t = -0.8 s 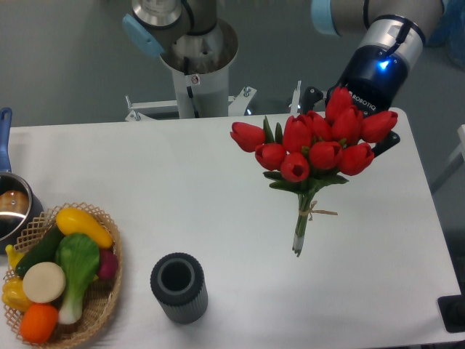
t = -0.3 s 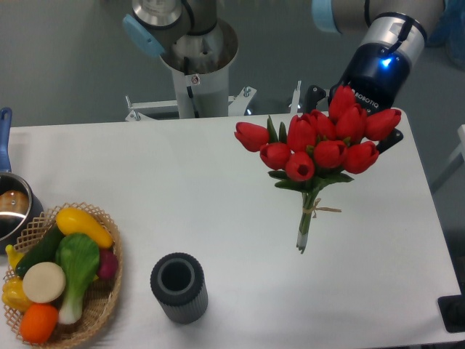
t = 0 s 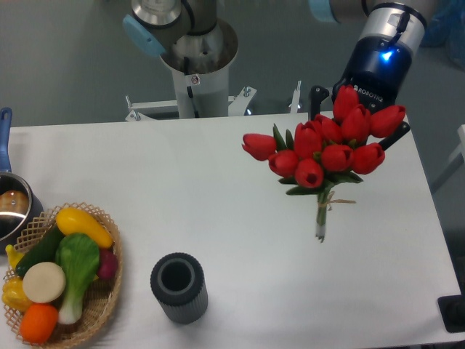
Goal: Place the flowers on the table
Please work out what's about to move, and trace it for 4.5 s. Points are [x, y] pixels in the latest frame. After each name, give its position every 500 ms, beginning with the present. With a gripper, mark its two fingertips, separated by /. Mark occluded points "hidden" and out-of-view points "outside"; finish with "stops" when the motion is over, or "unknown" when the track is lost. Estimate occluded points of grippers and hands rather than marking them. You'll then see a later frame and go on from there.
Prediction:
red tulip bouquet: [326, 151] [333, 179] [297, 214] [282, 223] [267, 233] [262, 240] [262, 243] [264, 246] stops
gripper: [342, 178]/[318, 167] [360, 187]/[336, 183] [329, 212]/[308, 209] [303, 224]/[286, 218] [287, 234]/[272, 227] [277, 242]/[264, 235] [275, 246]/[262, 238] [279, 250]/[260, 239] [293, 252]/[258, 233] [312, 241]/[273, 226]

